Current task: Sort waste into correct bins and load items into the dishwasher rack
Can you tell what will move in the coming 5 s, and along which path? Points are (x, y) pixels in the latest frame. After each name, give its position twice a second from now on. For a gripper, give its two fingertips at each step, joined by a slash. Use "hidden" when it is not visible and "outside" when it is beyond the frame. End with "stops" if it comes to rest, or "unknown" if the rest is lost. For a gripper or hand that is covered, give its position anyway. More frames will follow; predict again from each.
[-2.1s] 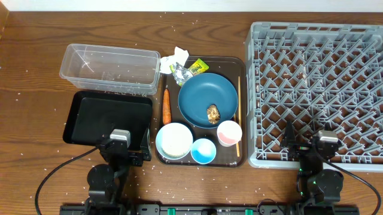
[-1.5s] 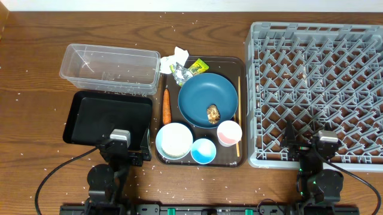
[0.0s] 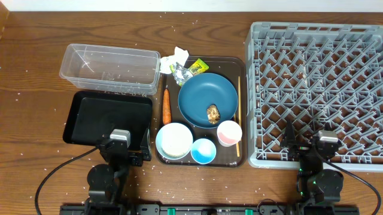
light blue cup: (203, 151) (203, 151) (203, 151) (203, 151) (203, 151) (203, 151) (203, 151) (203, 151) (203, 146) (203, 121) (206, 99)
robot's left gripper: (117, 127)/(147, 130) (117, 127)/(147, 130) (115, 127)/(146, 129) (117, 113)/(150, 122) (144, 99)/(173, 104) (170, 127)/(198, 134) (181, 140)/(207, 154) (188, 146)/(194, 149) (191, 147)/(191, 148) (174, 103)/(175, 103) (199, 100)/(199, 100)
robot's right gripper: (290, 120)/(324, 123) (290, 120)/(324, 123) (288, 121)/(322, 122) (280, 121)/(315, 114) (279, 103)/(312, 102) (271, 94)/(300, 98) (273, 97)/(302, 102) (273, 97)/(302, 102) (273, 97)/(302, 102) (272, 94)/(300, 98) (241, 104)/(253, 84)

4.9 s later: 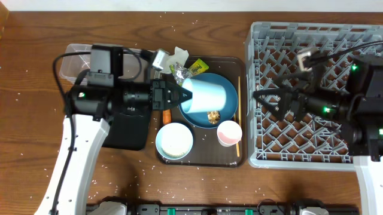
light blue cup: (203, 96) (214, 107) (213, 106) (238, 102) (324, 93) (352, 126) (341, 131) (338, 130) stops
robot's left gripper: (192, 97)/(193, 97) (204, 105)/(205, 105) (205, 103)/(205, 104) (188, 86)/(194, 89) (183, 83)/(189, 86) (183, 83)/(189, 85) (183, 84)/(189, 86) (188, 89)/(199, 90) (203, 114)/(225, 124) (208, 126)/(221, 132) (217, 127)/(223, 130)
robot's right gripper: (252, 95)/(268, 81) (221, 124)/(225, 98) (220, 120)/(223, 104) (246, 115)/(256, 104) (324, 105)/(342, 109) (349, 124)/(365, 135) (337, 123)/(357, 137) (334, 102)/(362, 123) (337, 92)/(368, 110) (334, 93)/(364, 112) (334, 94)/(364, 113)

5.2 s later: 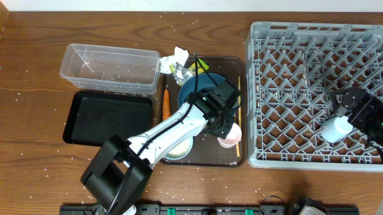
pink cup: (229, 134) (226, 124) (207, 79) (223, 97) (230, 98) (248, 96) (340, 91) (381, 128) (373, 131) stops
robot's left gripper: (219, 128)/(220, 129) (214, 121)/(215, 122) (195, 80)/(195, 80) (213, 96)/(213, 96) (213, 97)/(213, 96) (211, 93)/(215, 90) (210, 92)/(215, 89) (210, 92)/(215, 89) (210, 92)/(215, 89) (209, 91)/(218, 88) (164, 89)/(190, 88)
robot's right gripper: (334, 94)/(364, 113) (333, 95)/(363, 115) (287, 99)/(309, 93) (243, 122)/(254, 92) (227, 115)/(233, 94) (246, 107)/(256, 95) (341, 98)/(360, 104) outside (380, 120)/outside (373, 101)/outside (341, 85)/(367, 101)

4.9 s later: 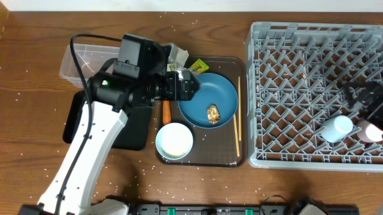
dark blue plate: (208, 100) (208, 100) (208, 100) (180, 100) (128, 100) (100, 102) (97, 101) (103, 94) (143, 87) (223, 74) (244, 88)
brown food scrap: (213, 114) (213, 114) (213, 114) (188, 110) (142, 104) (115, 109) (117, 118) (126, 117) (141, 115) hidden (141, 115)
robot's left gripper: (168, 88)/(195, 87) (165, 93)/(182, 92) (182, 100)/(186, 101) (181, 100)/(182, 100) (92, 99)/(92, 98) (63, 102)/(64, 102) (75, 96)/(75, 96) (68, 89)/(69, 89) (118, 78)/(119, 78) (188, 71)/(189, 71) (205, 81)/(206, 81)
robot's right gripper: (345, 85)/(371, 102) (333, 85)/(359, 100) (333, 85)/(359, 100) (333, 87)/(360, 103) (333, 87)/(360, 103) (334, 87)/(360, 103) (334, 86)/(361, 102) (335, 86)/(362, 102) (335, 85)/(362, 100) (280, 94)/(301, 89) (271, 80)/(271, 80)

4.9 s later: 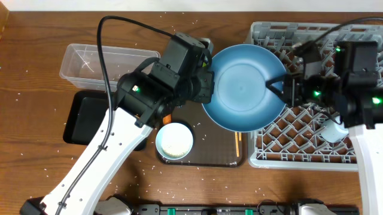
dark blue plate: (244, 88) hidden hidden hidden hidden (363, 67) (354, 72) (343, 78) (332, 85) stops
robot's left gripper: (206, 81)/(206, 81) (191, 79)/(223, 85) (178, 81)/(214, 89) (172, 90)/(208, 99) (172, 90)/(208, 99) (172, 90)/(208, 99) (171, 94)/(206, 102) (139, 88)/(180, 96) (96, 100)/(142, 104) (107, 107)/(148, 108) (131, 105)/(165, 105)
robot's right gripper: (269, 83)/(274, 81) (297, 76)/(297, 76) outside outside outside (363, 39)/outside (324, 34)/(347, 15) (289, 39)/(312, 19) (209, 87)/(233, 76) (205, 102)/(226, 99) (214, 89)/(235, 87)

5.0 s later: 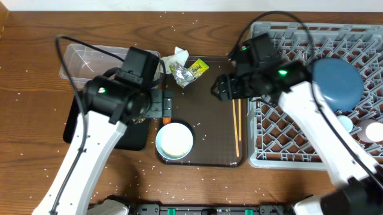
light blue rice bowl: (174, 141) (174, 141) (174, 141) (173, 143) (173, 145) (171, 145) (169, 145) (150, 133) (120, 115) (113, 113) (111, 115)
robot's left gripper: (131, 105)/(165, 105) (161, 117)/(187, 120) (184, 140)/(196, 144) (189, 149)/(192, 150) (188, 152)/(191, 153) (184, 153)/(189, 153) (185, 152)/(186, 152) (189, 141)/(190, 141) (140, 108)/(141, 107) (119, 103)/(119, 102) (115, 108)/(115, 108)
robot's right gripper: (214, 89)/(235, 87) (237, 81)/(262, 81) (247, 79)/(273, 81) (247, 79)/(273, 81) (247, 80)/(273, 82) (248, 82)/(273, 84) (248, 83)/(273, 84) (248, 85)/(274, 87) stops

